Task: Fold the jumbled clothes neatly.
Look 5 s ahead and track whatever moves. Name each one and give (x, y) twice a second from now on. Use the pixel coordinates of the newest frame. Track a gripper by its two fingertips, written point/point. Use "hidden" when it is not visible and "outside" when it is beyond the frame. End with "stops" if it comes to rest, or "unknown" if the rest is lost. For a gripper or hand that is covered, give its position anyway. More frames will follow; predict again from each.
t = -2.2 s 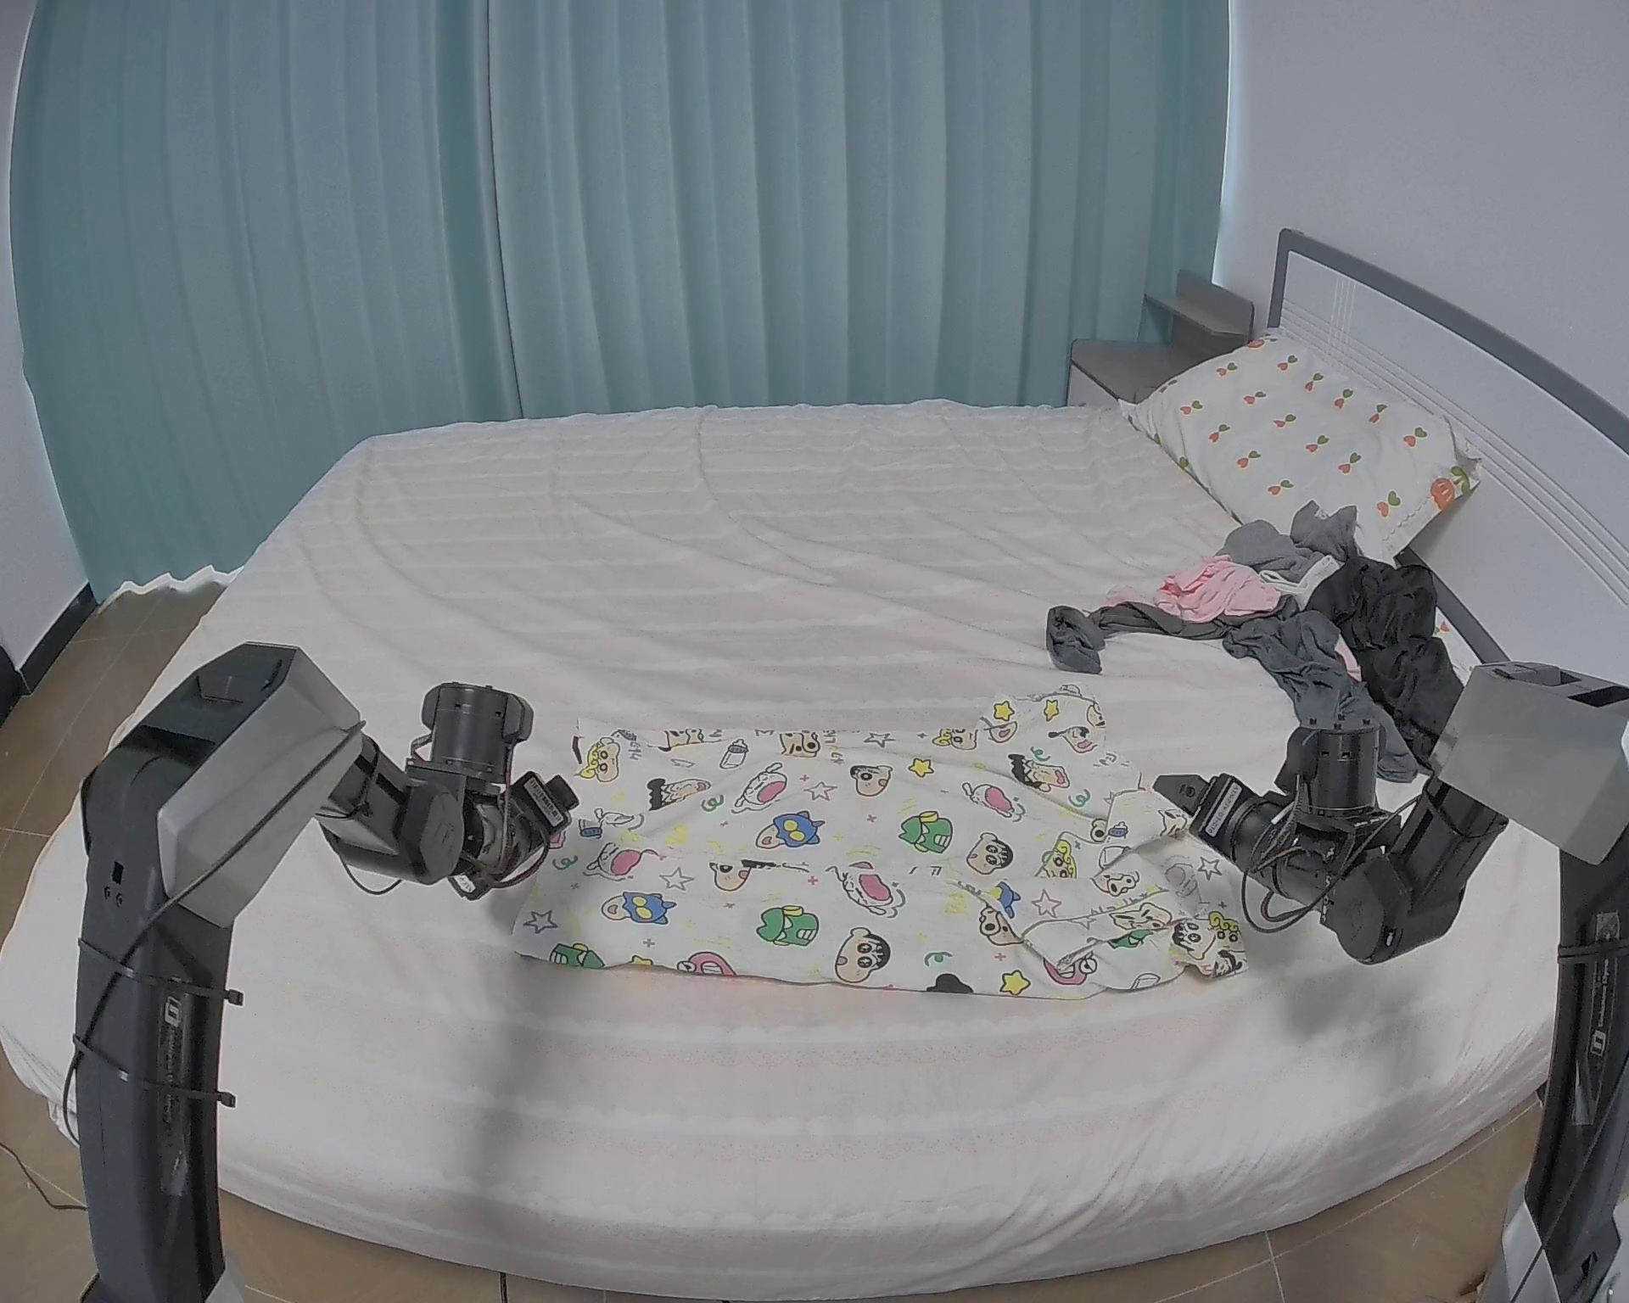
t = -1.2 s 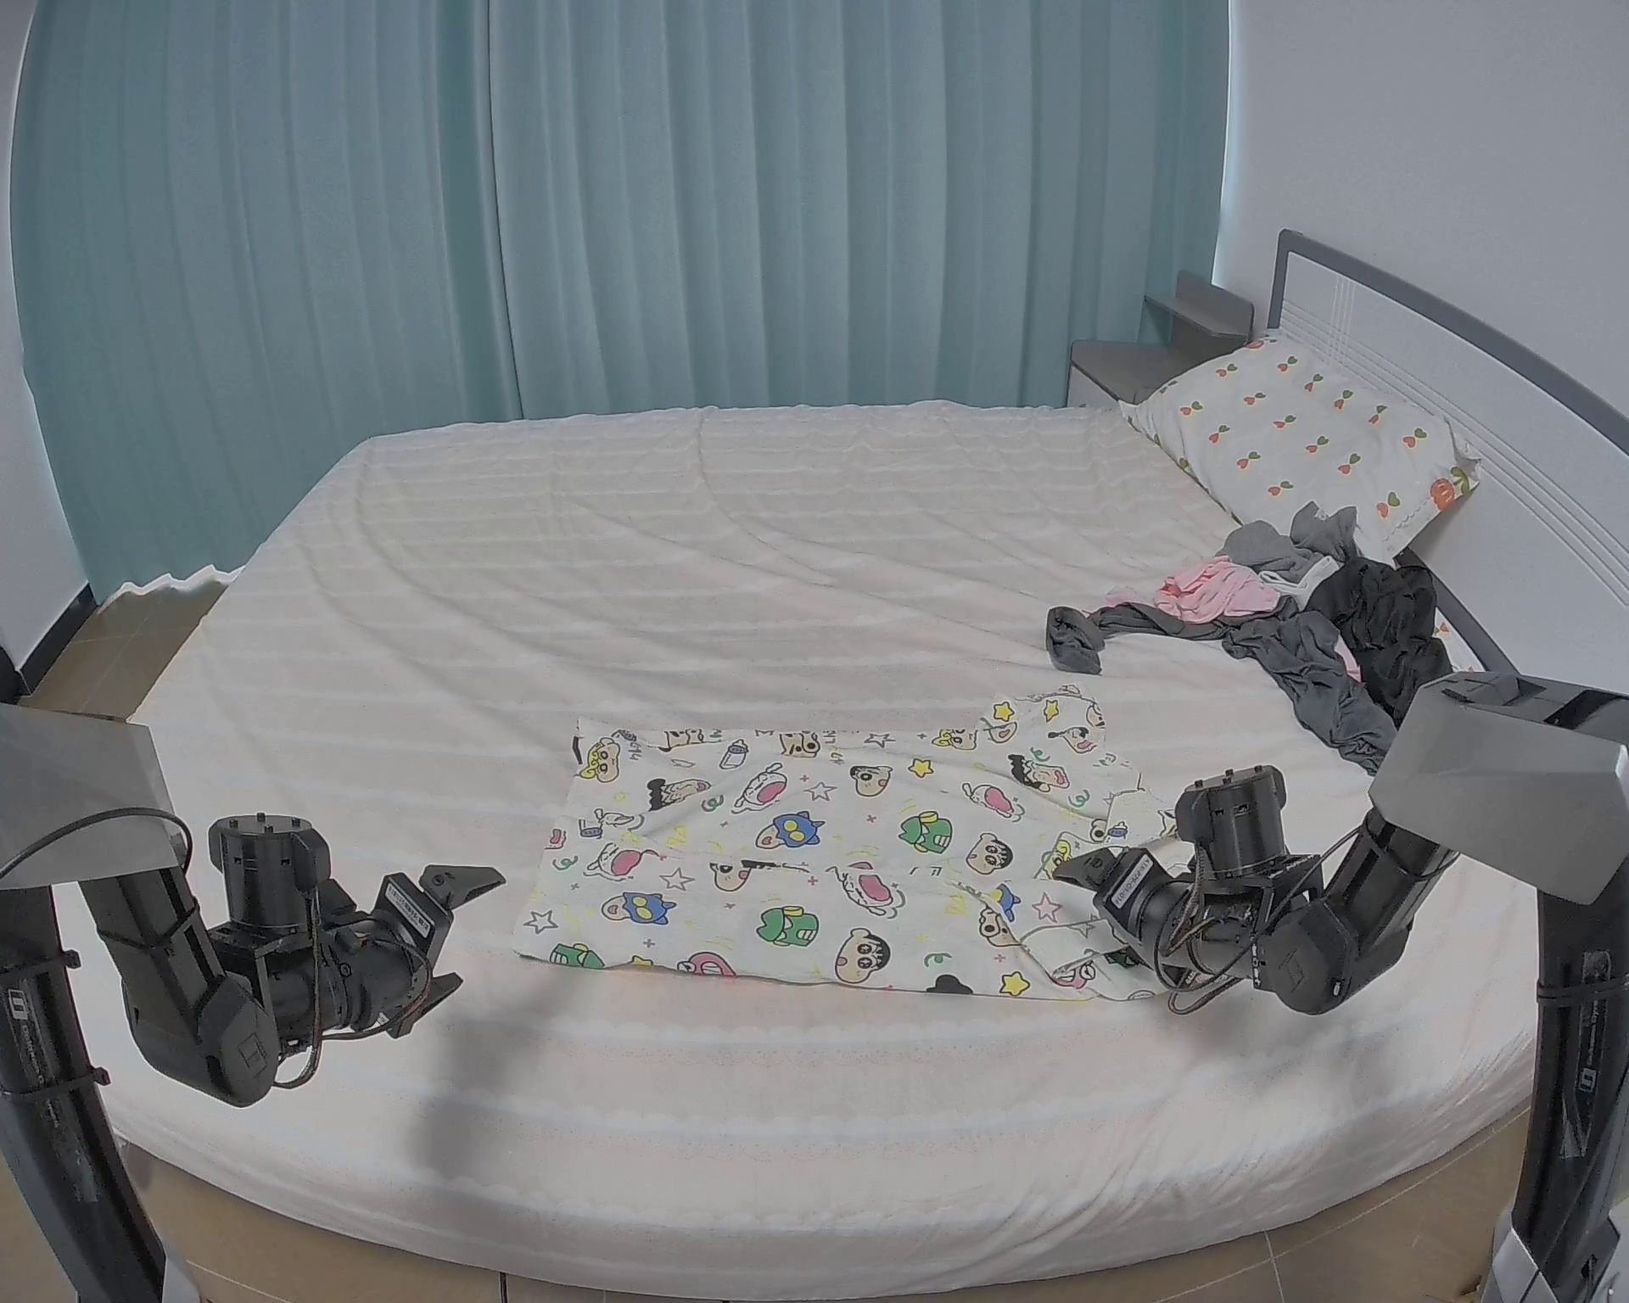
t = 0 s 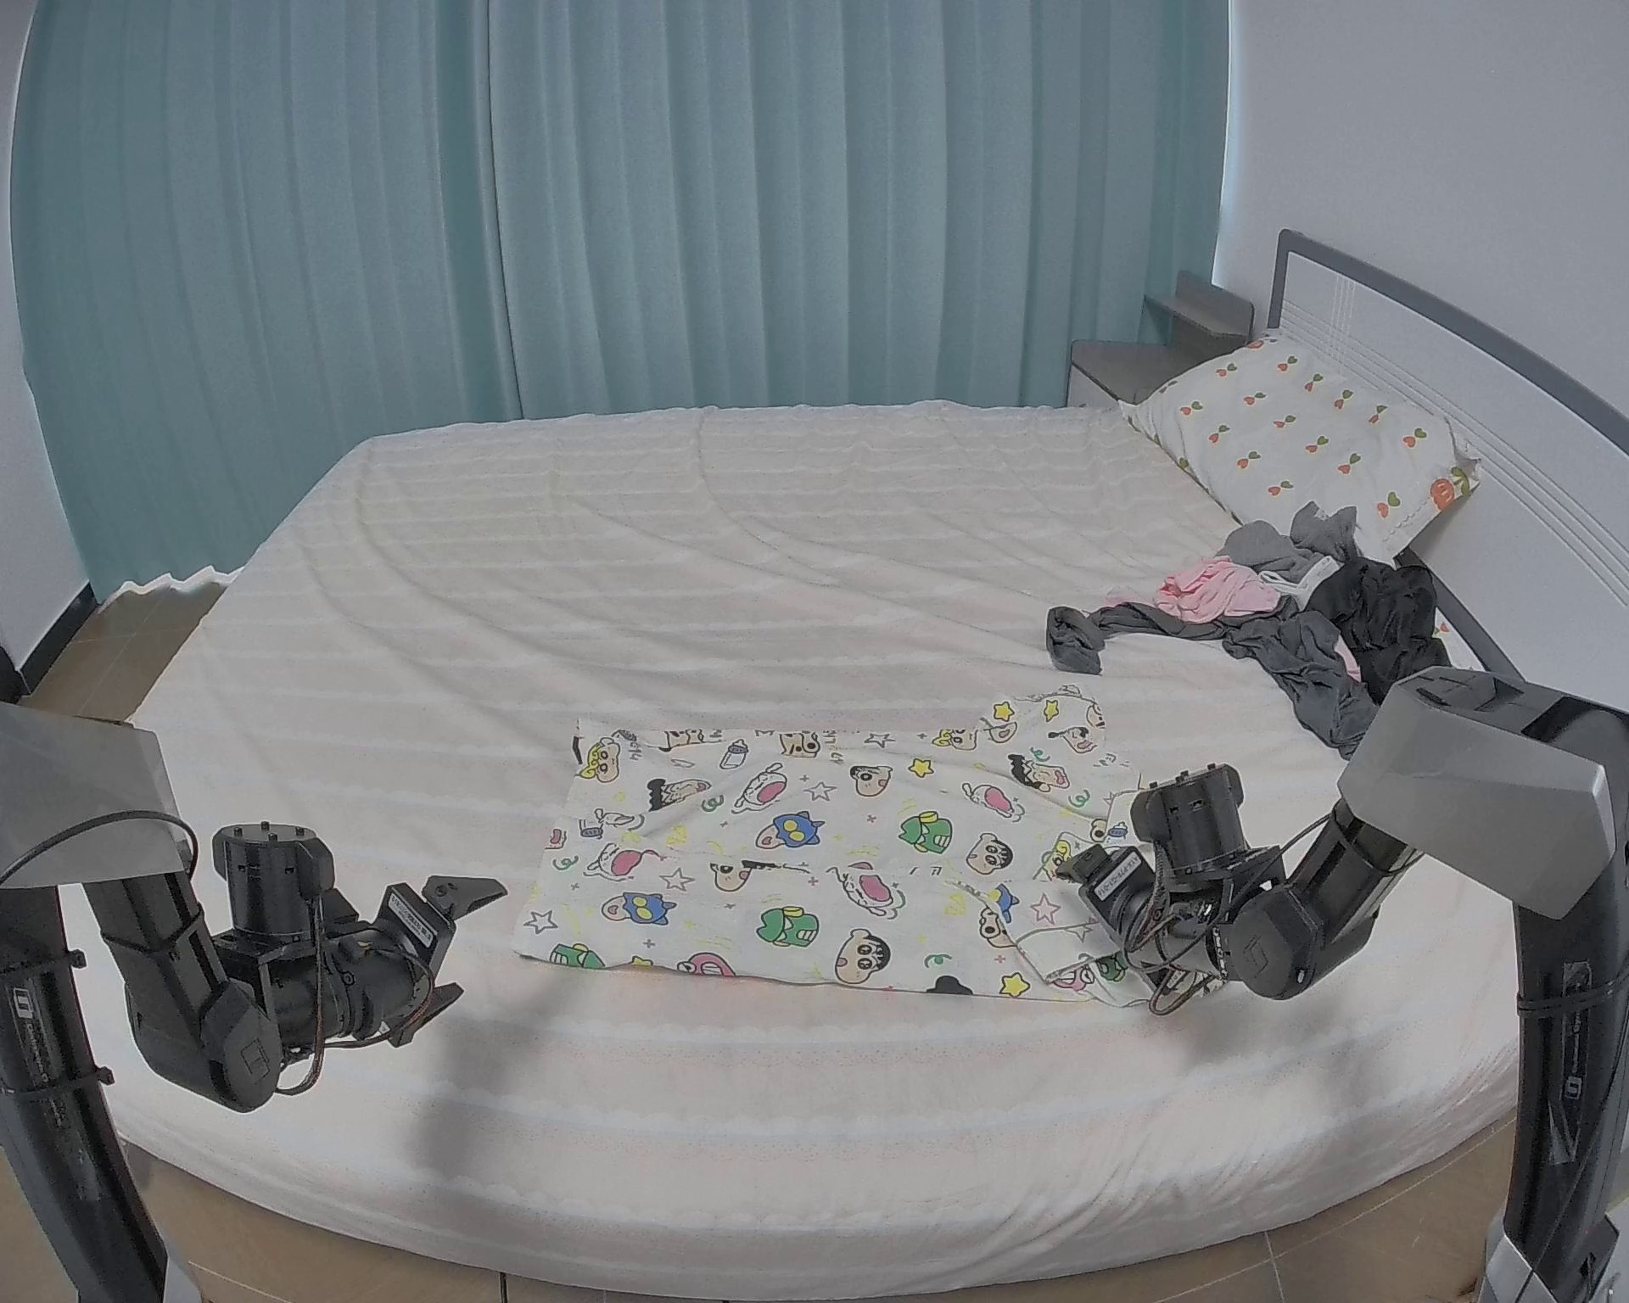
robot's left gripper: (459, 988)/(500, 894) (459, 991)/(501, 897) (458, 993)/(501, 899) (457, 999)/(502, 908) (457, 1000)/(502, 909) (451, 1002)/(493, 911) (447, 1023)/(488, 935) (447, 1010)/(488, 923) (465, 936)/(537, 891) (506, 868)/(586, 861) (520, 897)/(597, 896)
robot's right gripper: (1067, 866)/(1130, 950) (1109, 880)/(1131, 909) (1138, 886)/(1141, 890) (1128, 947)/(1132, 950) (1081, 915)/(1168, 987) (1053, 848)/(1141, 917) (1098, 922)/(1173, 991) (1096, 852)/(1177, 932) (1138, 885)/(1224, 959) (1171, 933)/(1255, 992) (1158, 966)/(1245, 1020)

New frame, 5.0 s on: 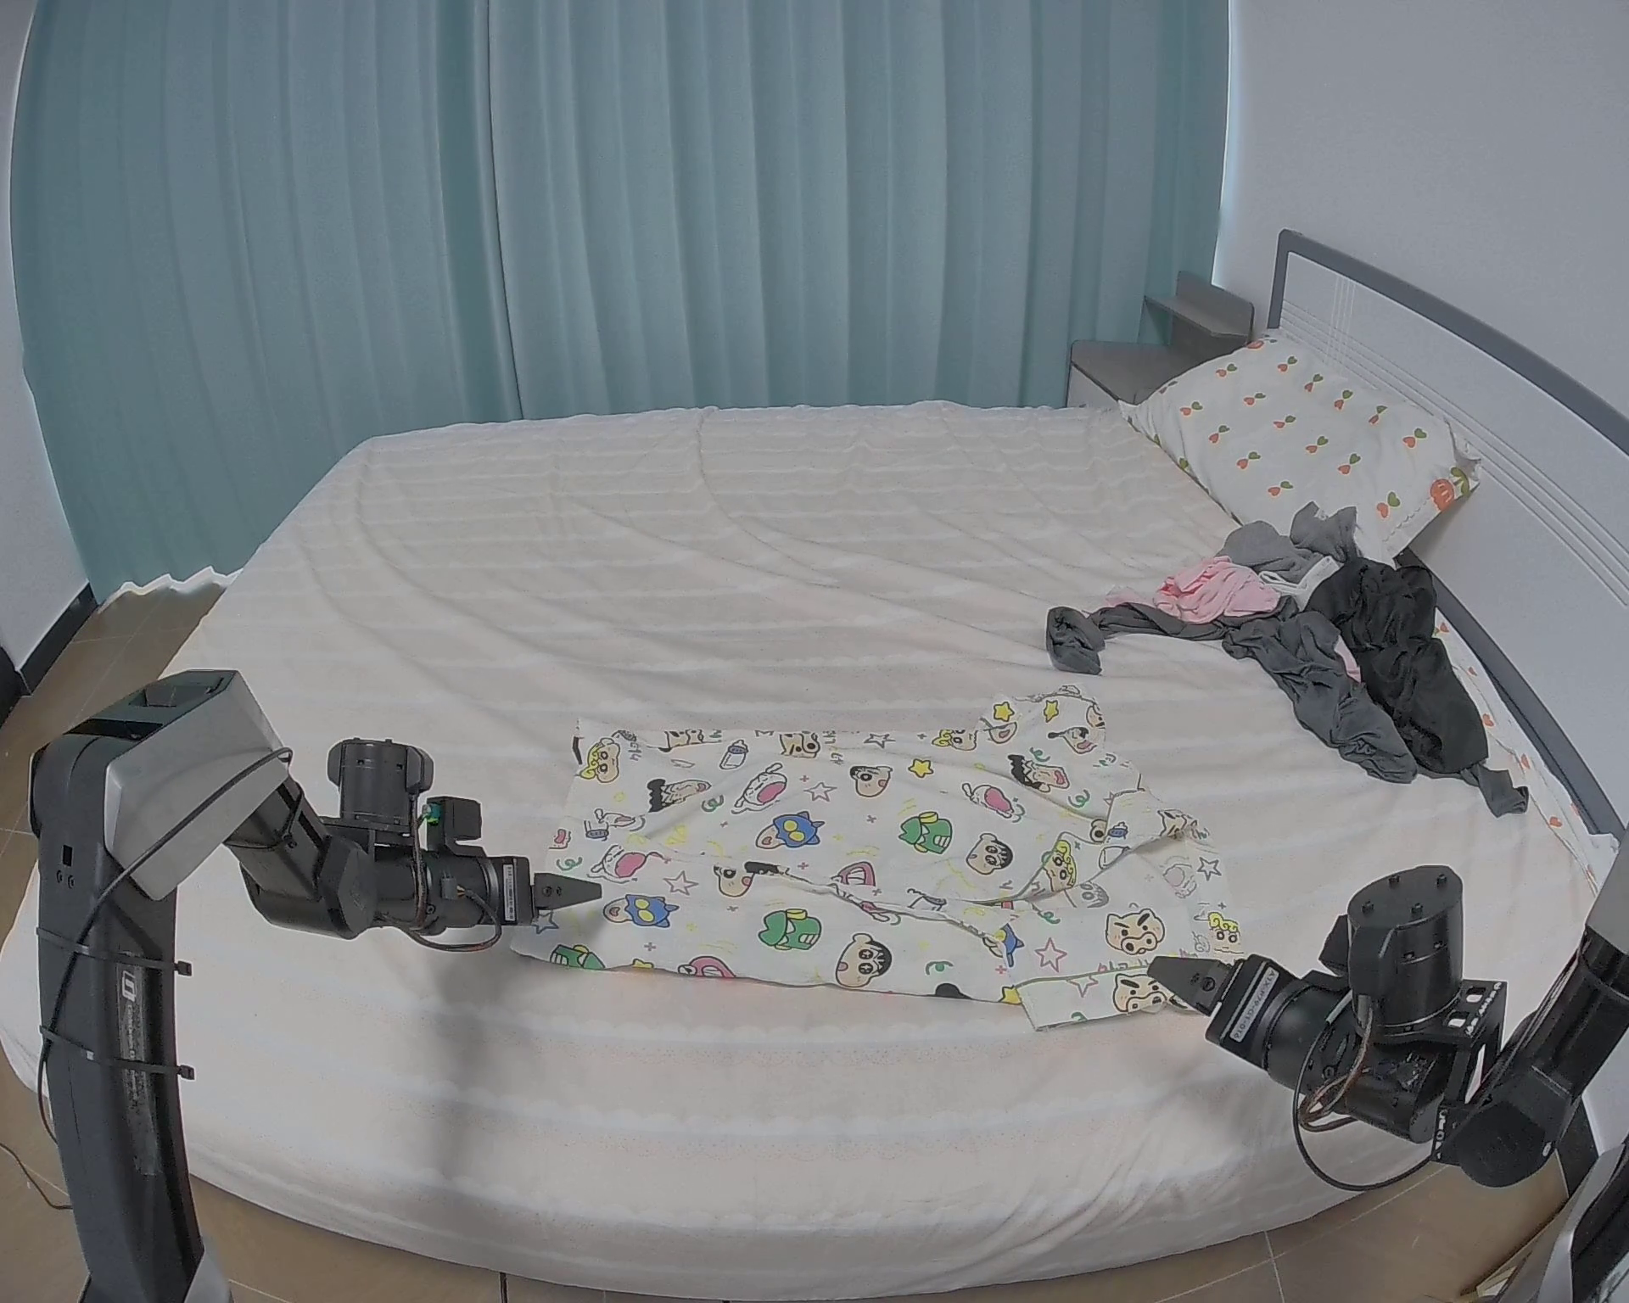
robot's left gripper: (520, 897)/(597, 896) (560, 910)/(578, 909) (557, 927)/(561, 927) (546, 947)/(549, 947) (536, 971)/(540, 972) (494, 974)/(572, 973) (487, 995)/(559, 924) (519, 1004)/(603, 935) (533, 1015)/(626, 957) (536, 1001)/(628, 945) (548, 981)/(630, 923)
robot's right gripper: (1158, 966)/(1245, 1020) (1148, 980)/(1237, 1031) (1142, 982)/(1232, 1032) (1141, 985)/(1231, 1035) (1139, 990)/(1229, 1039) (1137, 995)/(1227, 1043) (1135, 997)/(1225, 1045) (1133, 992)/(1221, 1042) stops

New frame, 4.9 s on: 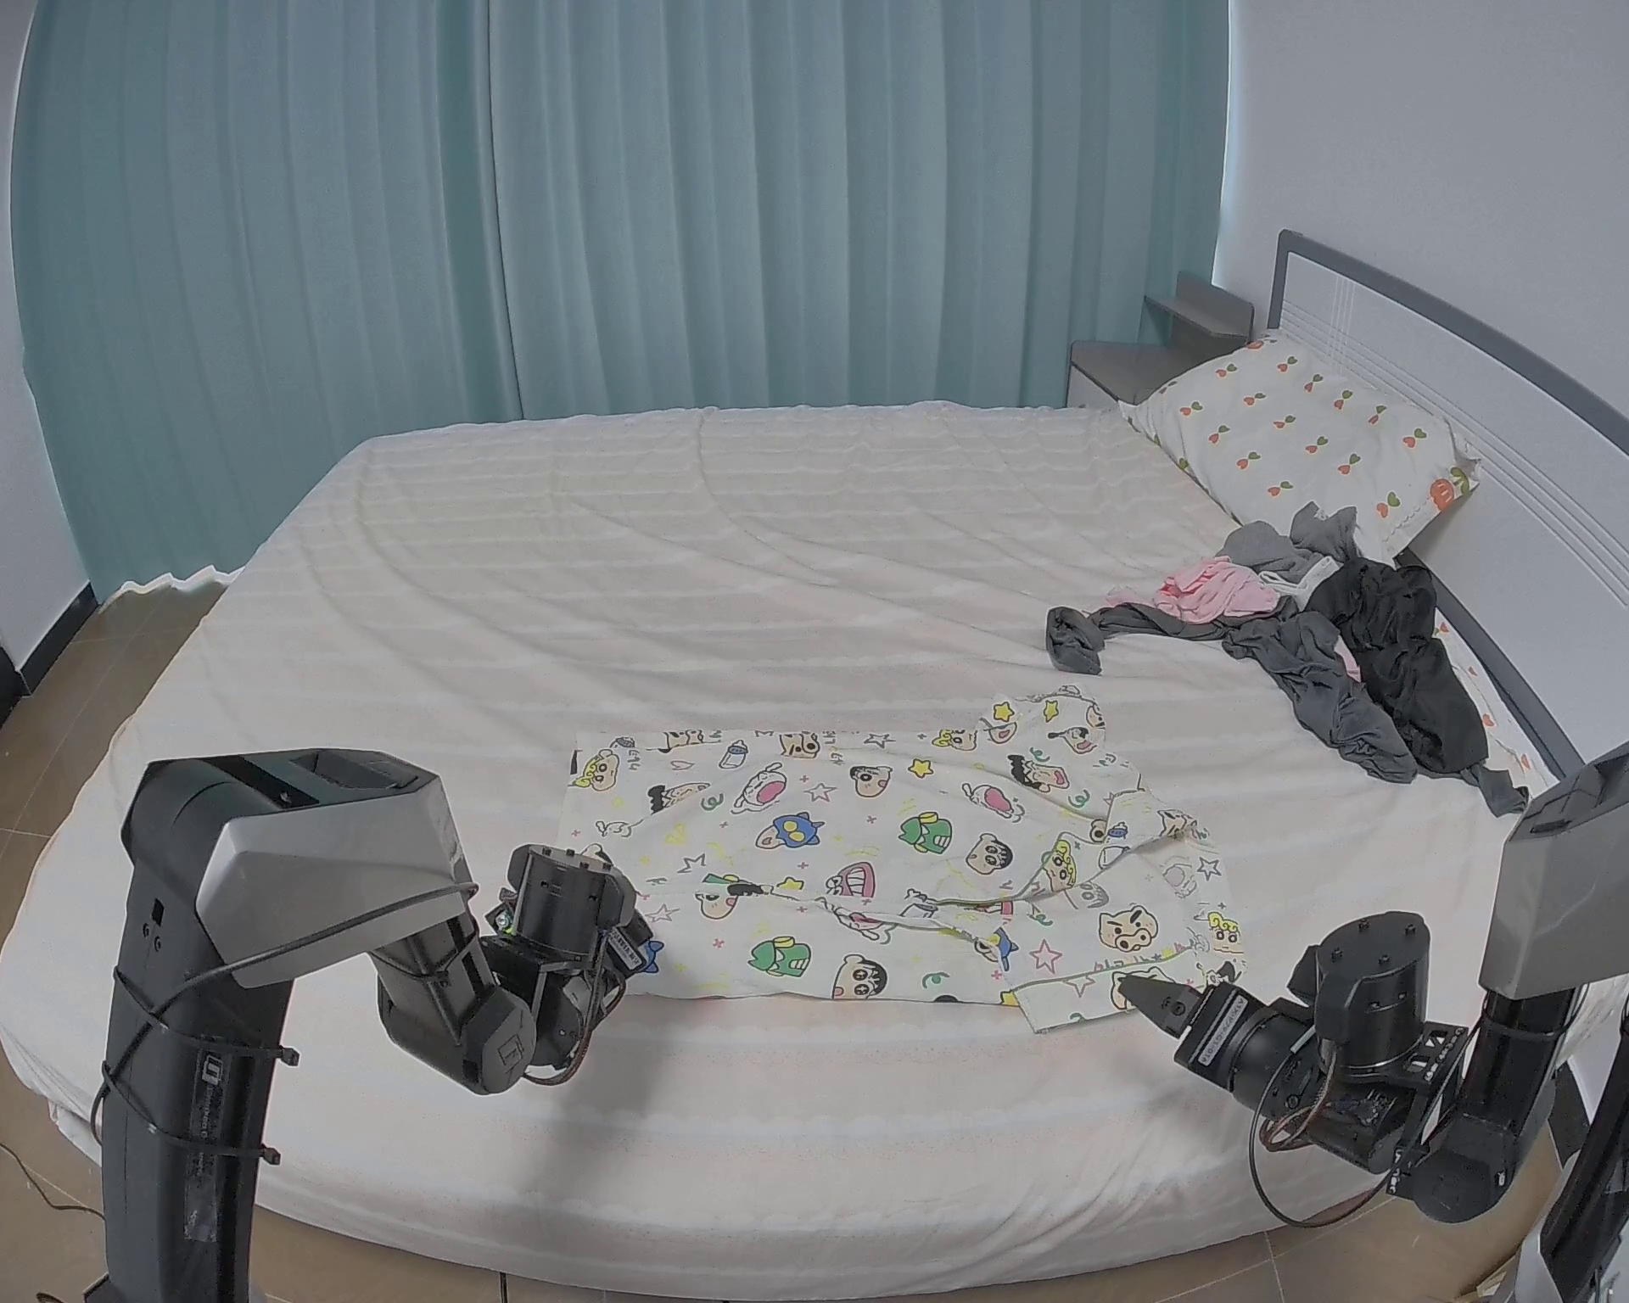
white cartoon-print pajama shirt: (873, 868) (873, 868) (873, 868) (873, 868) (874, 868) (876, 869) (876, 873) (875, 893) (870, 936) (865, 956) (863, 964)
robot's left gripper: (545, 982)/(632, 921) (583, 945)/(588, 941) (582, 930)/(586, 926) (581, 933)/(585, 930) (578, 934)/(583, 931) (563, 936)/(568, 932) (550, 949)/(555, 945) (530, 979)/(536, 975) (526, 1059)/(532, 1056) (505, 1104)/(587, 1058) (430, 1055)/(517, 990)
robot's right gripper: (1129, 983)/(1212, 1034) (1134, 987)/(1214, 1042) (1118, 956)/(1196, 1016) (1121, 928)/(1181, 985) (1150, 938)/(1154, 942) (1175, 928)/(1179, 932) (1191, 929)/(1196, 933) (1209, 962)/(1213, 965) (1201, 1025)/(1207, 1028) (1164, 1053)/(1226, 1085) (1209, 1067)/(1307, 1095)

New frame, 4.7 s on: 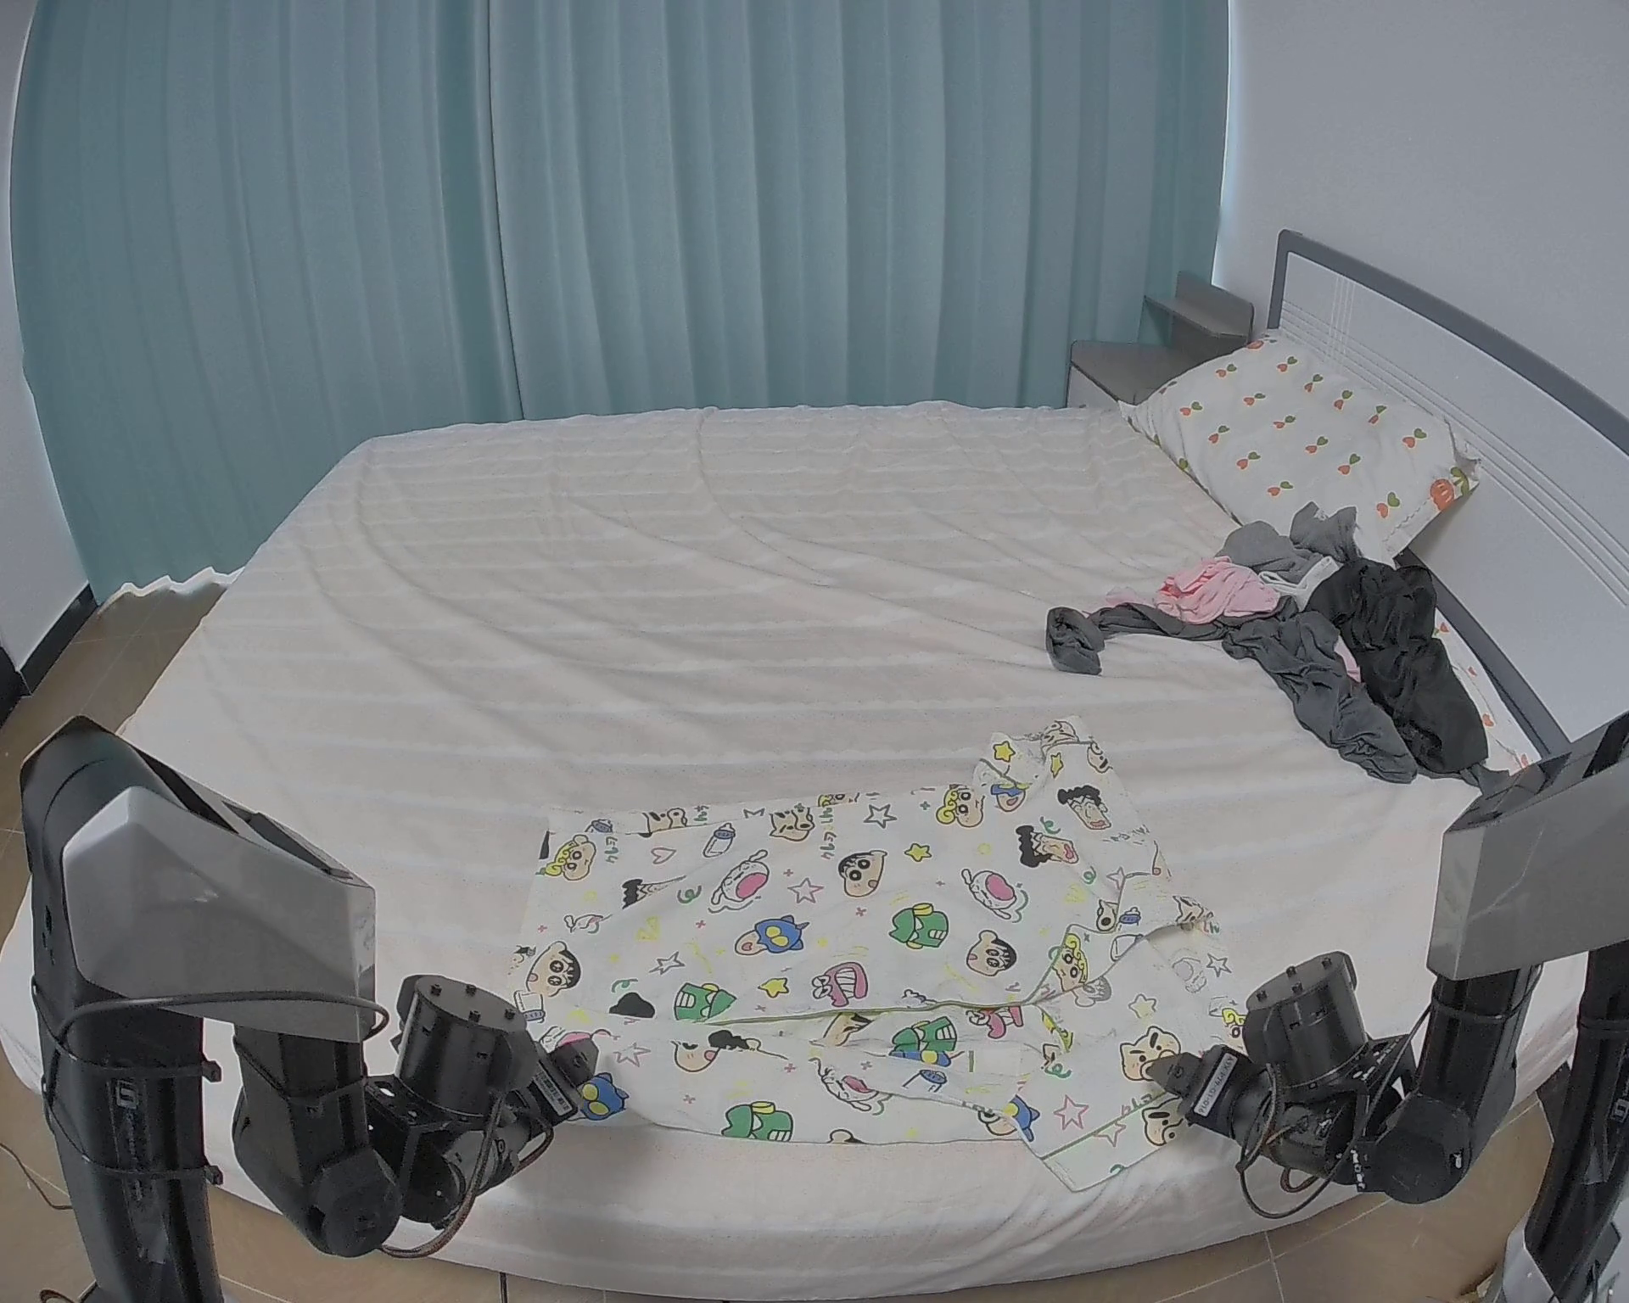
robot's left gripper: (481, 1098)/(577, 1039) (406, 1037)/(482, 965) (464, 1033)/(513, 955) (460, 1063)/(506, 985) stops
robot's right gripper: (1165, 1069)/(1259, 1109) (1221, 1044)/(1316, 1068) (1166, 981)/(1251, 979) (1135, 1019)/(1211, 1003) (1153, 1033)/(1161, 1031) (1165, 974)/(1168, 974) (1164, 934)/(1168, 935) (1136, 903)/(1205, 924) (1066, 881)/(1148, 919) (916, 1000)/(1018, 1031) (879, 1029)/(986, 1054)

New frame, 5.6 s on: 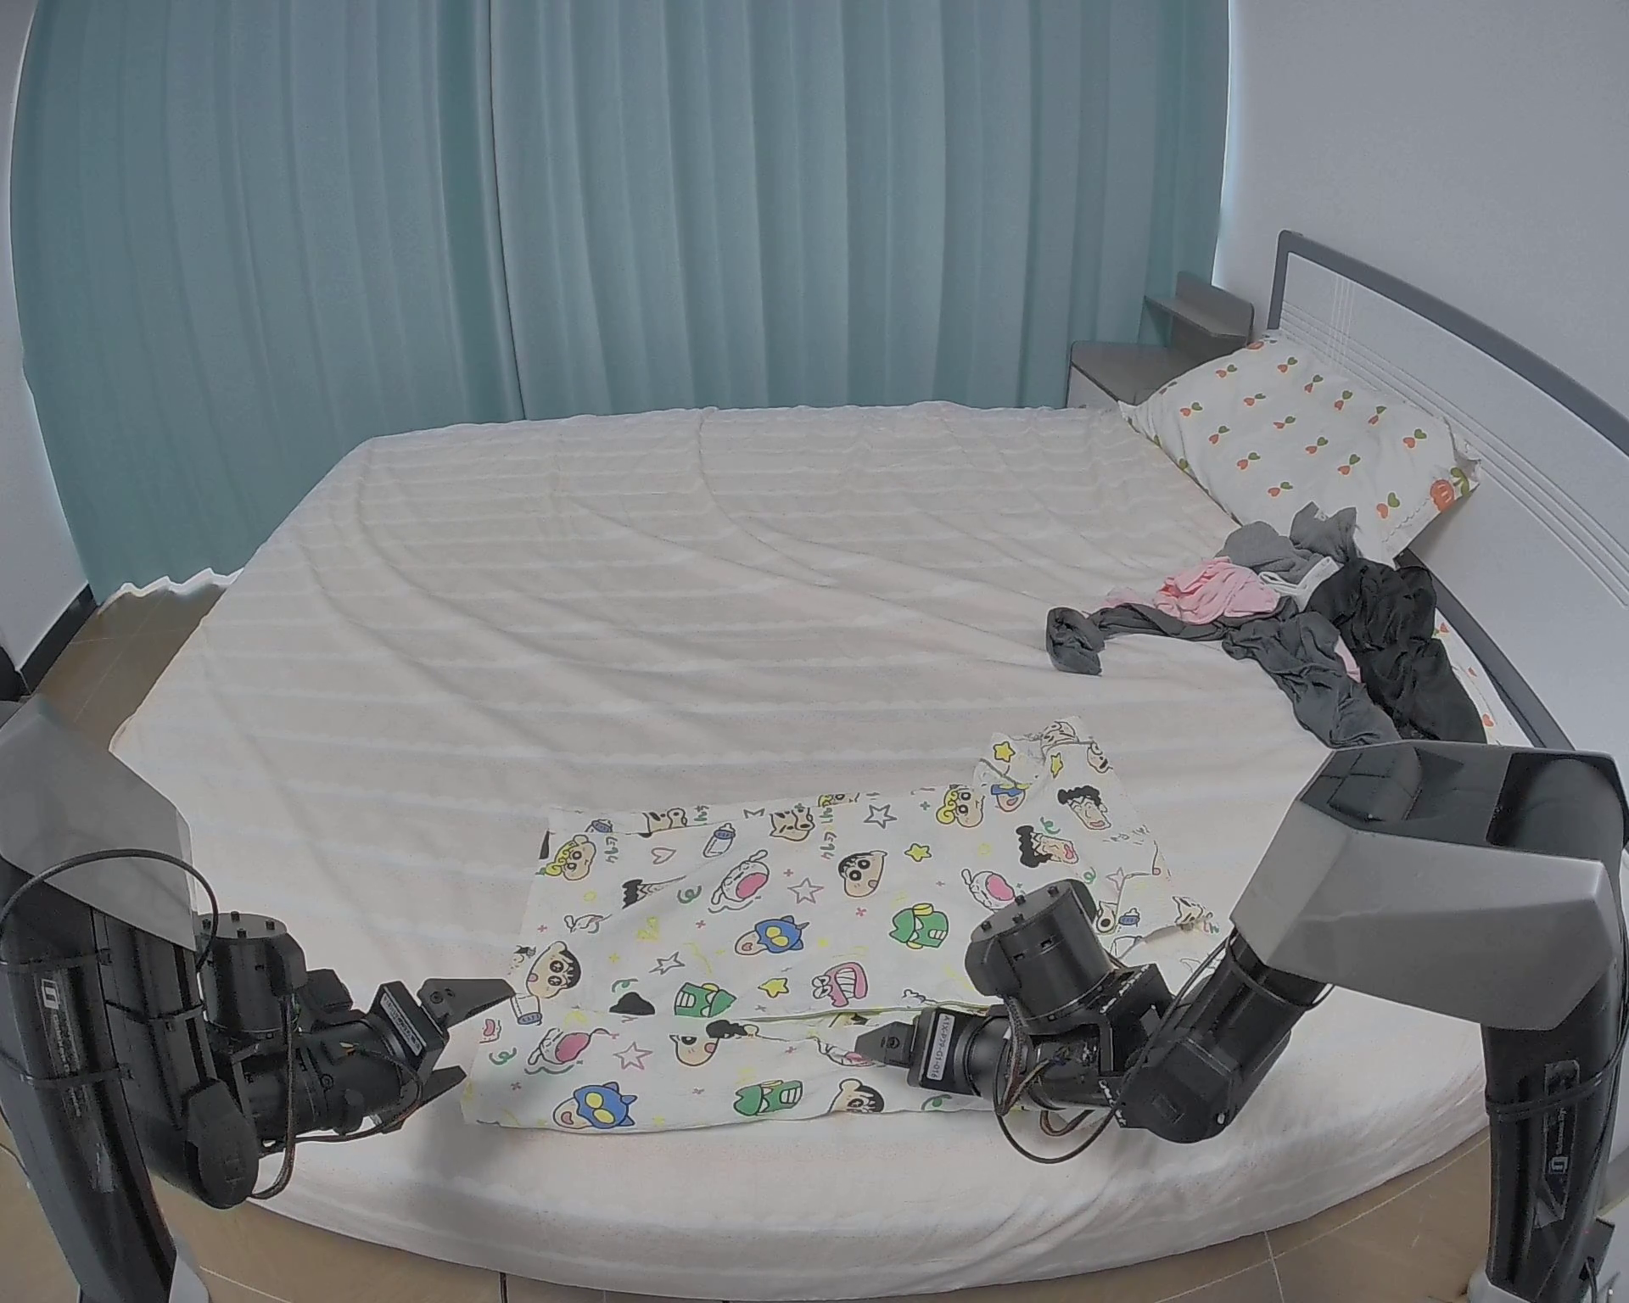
robot's left gripper: (461, 1071)/(507, 993) (460, 1071)/(507, 993) (460, 1071)/(507, 992) (458, 1070)/(506, 992) (458, 1070)/(506, 992) (458, 1070)/(505, 992) (458, 1071)/(505, 993) (458, 1070)/(505, 992) (467, 921)/(522, 854) (497, 814)/(575, 777) (526, 846)/(607, 827)
robot's right gripper: (864, 1038)/(976, 1061) (863, 970)/(974, 999) (867, 942)/(979, 974) (847, 1004)/(964, 1027) (850, 929)/(963, 965) (967, 941)/(1074, 985) (1049, 980)/(1148, 1021) (1054, 990)/(1151, 1031) (1080, 906)/(1177, 954) (1098, 900)/(1196, 942) (1102, 920)/(1202, 957)

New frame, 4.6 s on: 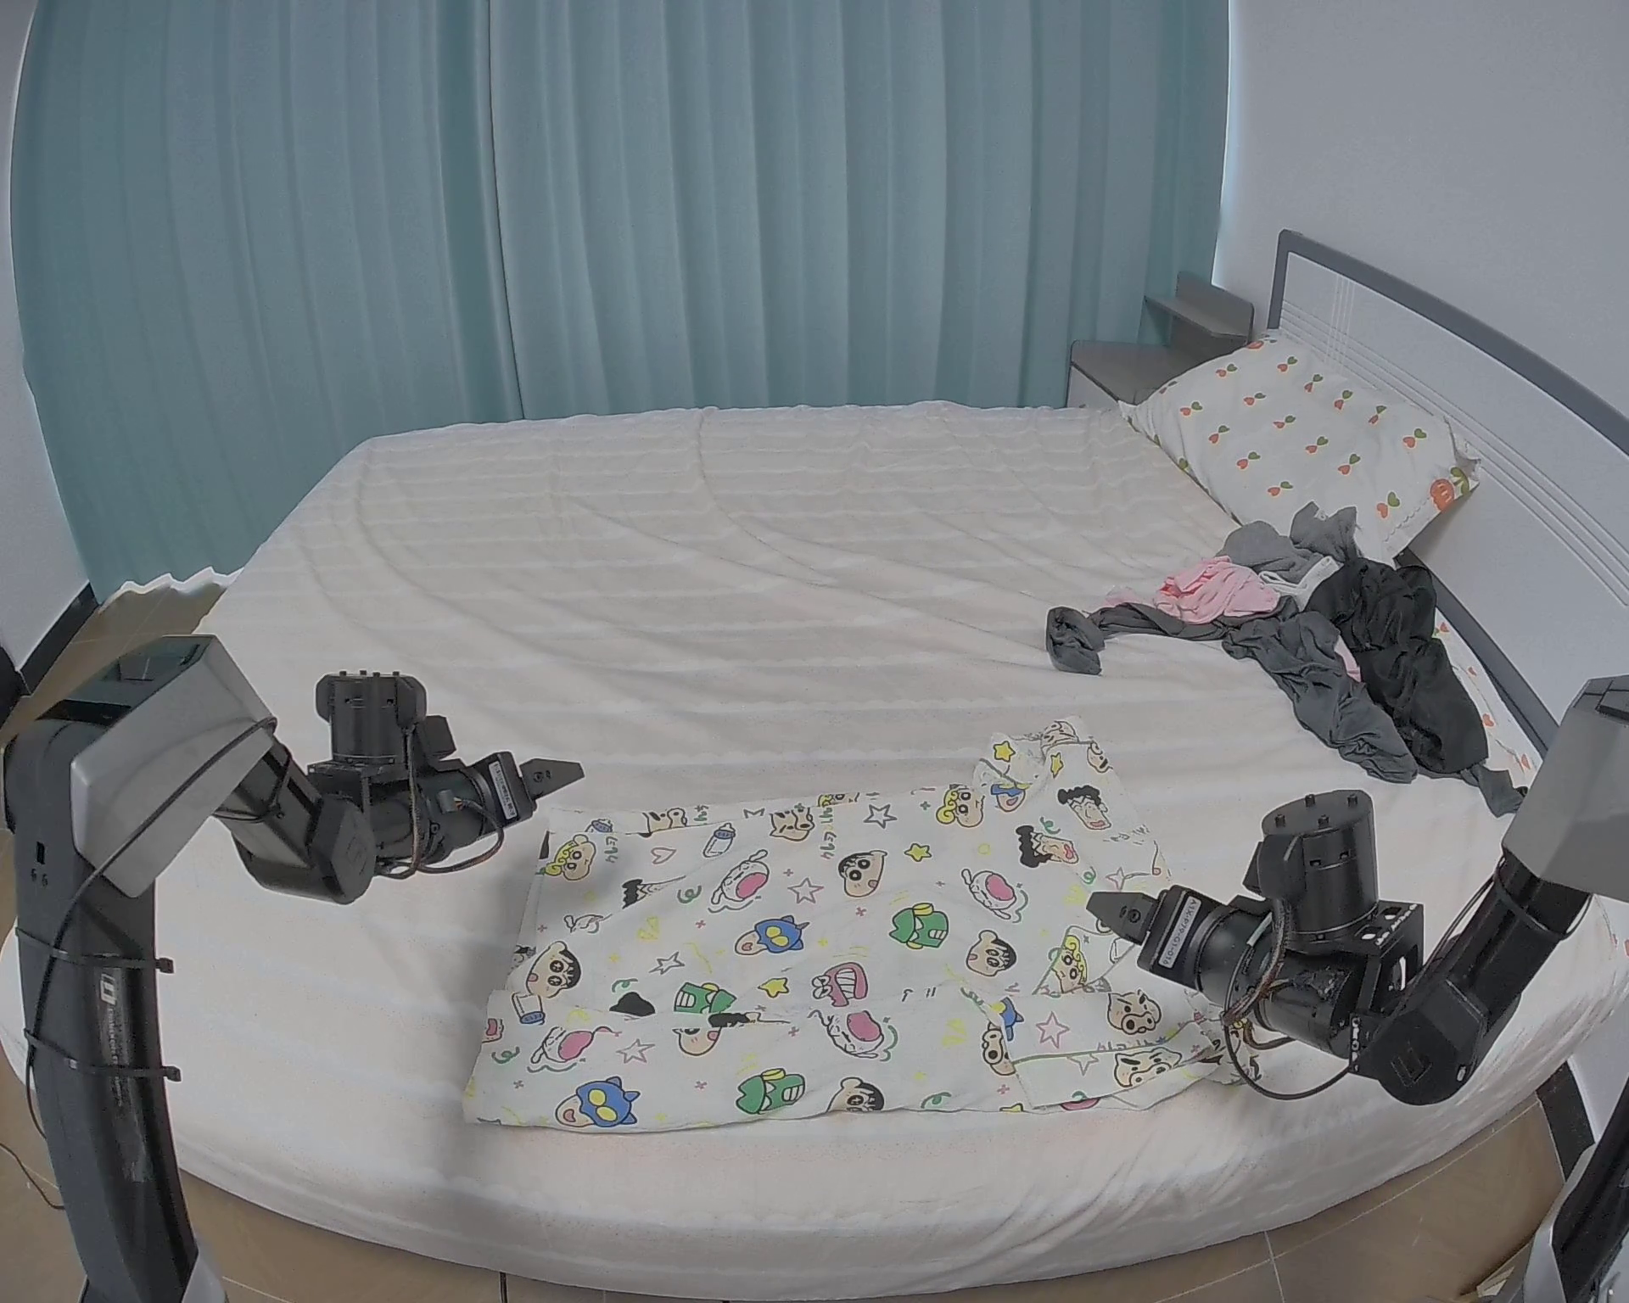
white cartoon-print pajama shirt: (863, 952) (863, 952) (863, 952) (863, 957) (865, 1012) stops
robot's left gripper: (500, 812)/(580, 781) (528, 847)/(610, 829) (541, 846)/(622, 825) (512, 811)/(587, 764) (509, 851)/(593, 838) (512, 884)/(596, 879) (548, 903)/(612, 901) (568, 898)/(572, 898) (557, 857)/(562, 856) stops
robot's right gripper: (1098, 901)/(1197, 943) (1102, 920)/(1202, 957) (1102, 921)/(1202, 958) (1103, 925)/(1203, 961) (1111, 927)/(1210, 962) (1110, 934)/(1211, 965) (1116, 930)/(1216, 959) (1123, 876)/(1216, 901) (1085, 819)/(1172, 841) (1080, 851)/(1154, 863) (1045, 854)/(1109, 862)

